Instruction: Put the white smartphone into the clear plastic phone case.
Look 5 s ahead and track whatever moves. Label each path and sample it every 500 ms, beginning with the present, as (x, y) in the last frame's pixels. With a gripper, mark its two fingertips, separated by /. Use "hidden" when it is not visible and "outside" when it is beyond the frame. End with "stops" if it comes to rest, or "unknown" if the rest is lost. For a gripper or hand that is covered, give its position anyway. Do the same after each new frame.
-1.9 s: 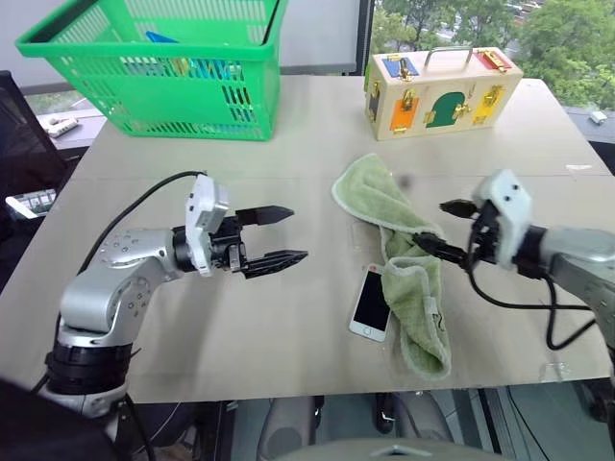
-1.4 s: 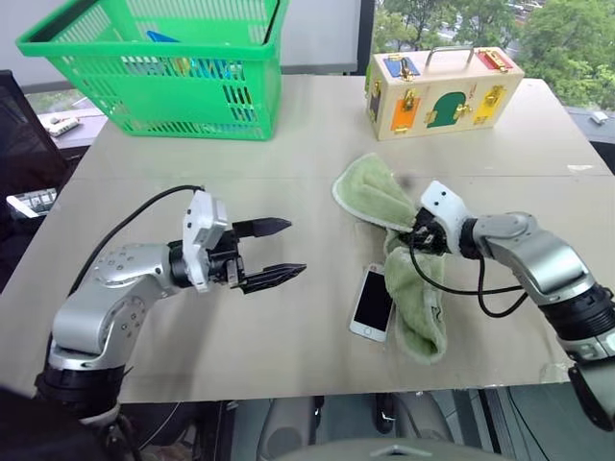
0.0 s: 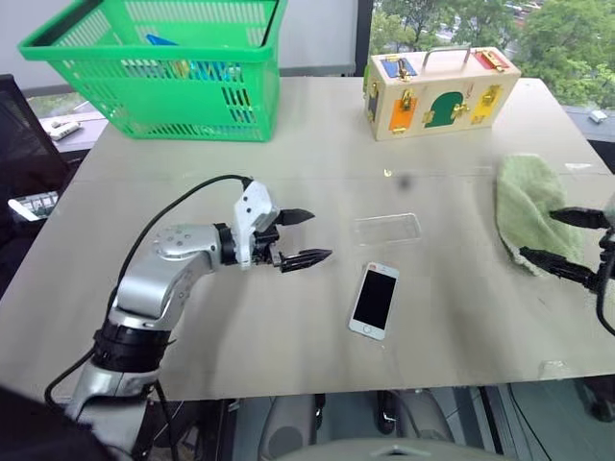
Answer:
white smartphone: (375, 302) (375, 301) (376, 302) (381, 300) (382, 299) (384, 299) (387, 299) (390, 298) (401, 285) (403, 277) (403, 275)
left gripper: (315, 215)/(332, 252) (338, 249)/(341, 294) (358, 270)/(349, 317) (392, 261)/(388, 307) (395, 258)/(392, 304) (393, 263)/(386, 309) (391, 268)/(379, 313) (385, 267)/(372, 312) (399, 257)/(393, 300) (366, 227)/(377, 267) (329, 241)/(340, 281)
right gripper: (549, 214)/(520, 251) (438, 250)/(415, 294) (420, 263)/(399, 306) (429, 266)/(402, 301) (430, 273)/(402, 308) (436, 282)/(410, 320) (443, 291)/(418, 331) (466, 292)/(446, 342) (487, 272)/(465, 322) (447, 260)/(419, 295) (425, 259)/(401, 292)

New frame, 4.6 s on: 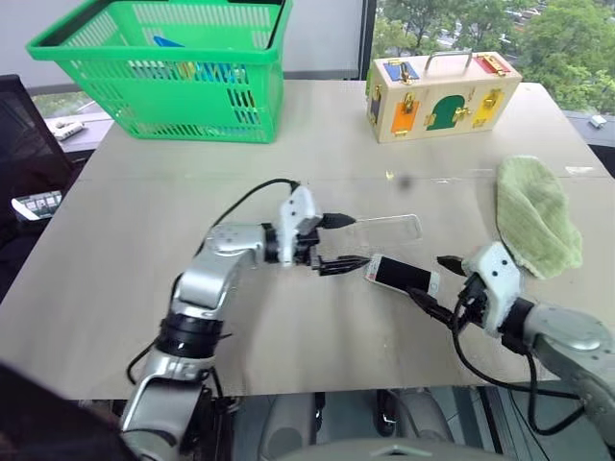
green towel: (535, 216) (535, 216) (540, 220) (546, 224) (541, 221) (537, 218) (533, 216) (536, 218) (536, 218) (533, 216) (529, 214)
white smartphone: (403, 277) (403, 275) (408, 277) (416, 279) (436, 279) (457, 279) (473, 279) (476, 279) (473, 275) (443, 260) (414, 245)
clear plastic phone case: (386, 230) (386, 230) (391, 232) (397, 234) (386, 239) (375, 245) (353, 254) (348, 254) (349, 254) (360, 254) (371, 254)
left gripper: (357, 220)/(371, 259) (322, 246)/(332, 286) (316, 243)/(329, 284) (310, 242)/(327, 283) (334, 248)/(345, 276) (357, 254)/(363, 269) (356, 266)/(357, 269) (356, 267)/(357, 270) (353, 265)/(356, 271) (338, 255)/(344, 272) (323, 246)/(333, 273)
right gripper: (436, 259)/(407, 290) (422, 259)/(399, 293) (419, 261)/(403, 294) (421, 267)/(411, 297) (445, 264)/(431, 296) (469, 262)/(450, 295) (487, 255)/(466, 291) (479, 260)/(465, 291) (469, 260)/(459, 289) (439, 244)/(431, 275) (409, 229)/(403, 261)

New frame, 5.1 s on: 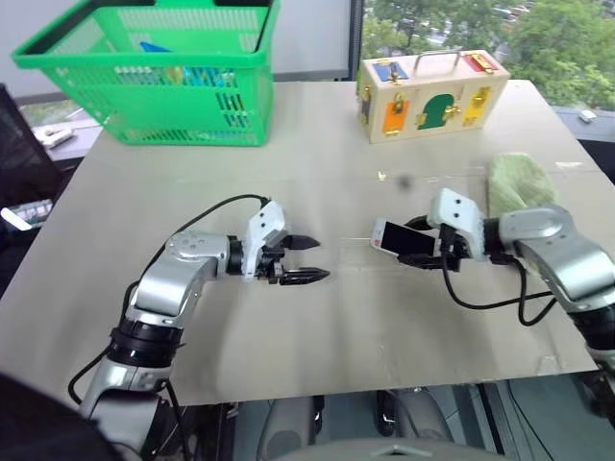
white smartphone: (408, 242) (389, 246) (386, 248) (397, 224) (392, 231) (389, 248) (388, 268) (383, 265) stops
clear plastic phone case: (373, 254) (378, 254) (377, 255) (369, 256) (374, 255) (370, 257) (371, 266) (368, 266) stops
left gripper: (320, 244)/(331, 273) (299, 255)/(312, 284) (288, 259)/(301, 287) (283, 255)/(295, 283) (298, 208)/(315, 237) (306, 202)/(326, 227) (303, 207)/(323, 231) (293, 232)/(307, 261) (282, 251)/(291, 286) (271, 249)/(280, 290) (279, 243)/(290, 283)
right gripper: (404, 226)/(397, 258) (383, 229)/(380, 262) (381, 230)/(378, 263) (394, 209)/(388, 239) (389, 216)/(383, 245) (385, 232)/(381, 264) (385, 250)/(382, 286) (381, 248)/(378, 282) (376, 246)/(373, 281) (369, 243)/(367, 279) (345, 251)/(344, 255)

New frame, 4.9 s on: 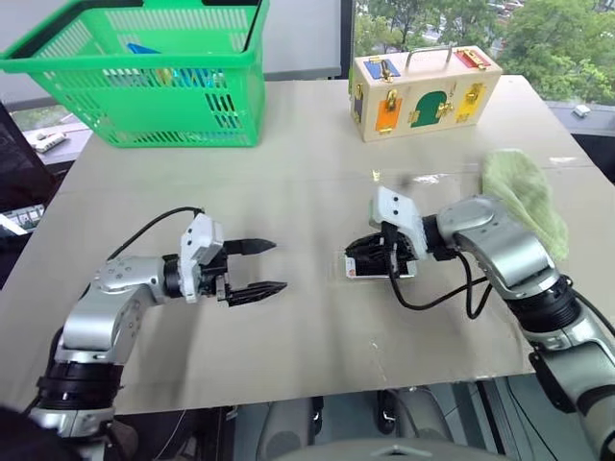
green towel: (521, 208) (514, 212) (520, 211) (528, 213) (527, 212) (522, 210) (515, 206) (528, 212) (529, 213) (521, 223) (518, 228)
white smartphone: (381, 262) (375, 265) (379, 264) (384, 265) (382, 264) (370, 264) (365, 264) (365, 267) (366, 267) (366, 271) (367, 274)
left gripper: (277, 245)/(287, 284) (289, 235)/(302, 276) (288, 241)/(303, 279) (319, 264)/(322, 273) (336, 265)/(336, 268) (333, 264)/(334, 267) (328, 265)/(329, 267) (345, 257)/(346, 260) (343, 262)/(344, 265) (340, 266)/(341, 269) (343, 267)/(343, 270)
right gripper: (346, 249)/(345, 253) (344, 261)/(343, 265) (352, 258)/(351, 262) (410, 252)/(410, 255) (422, 254)/(422, 257) (406, 259)/(406, 262) (400, 260)/(400, 263) (403, 255)/(403, 258) (379, 262)/(379, 266) (380, 269)/(380, 273) (383, 268)/(383, 272)

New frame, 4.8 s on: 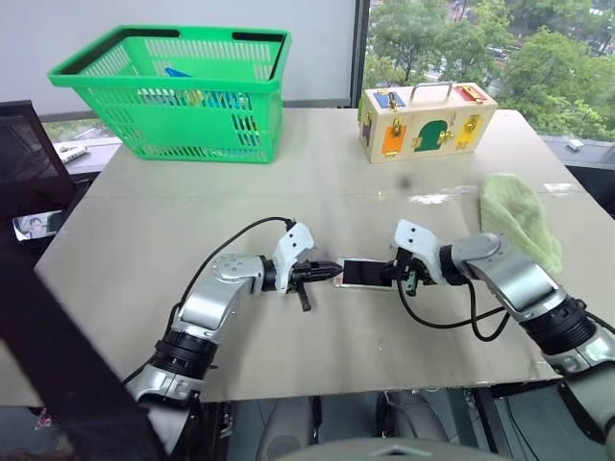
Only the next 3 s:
green towel: (519, 228) (516, 229) (525, 223) (524, 224) (527, 224) (531, 221) (531, 219)
left gripper: (342, 267)/(343, 270) (344, 268)/(344, 271) (345, 267)/(346, 270) (346, 268)/(347, 270) (346, 265)/(347, 268) (332, 235)/(344, 246) (303, 196)/(332, 217)
right gripper: (380, 271)/(380, 275) (389, 264)/(389, 267) (385, 278)/(385, 280) (387, 278)/(387, 282) (381, 271)/(381, 275) (393, 237)/(381, 251) (441, 203)/(410, 233)

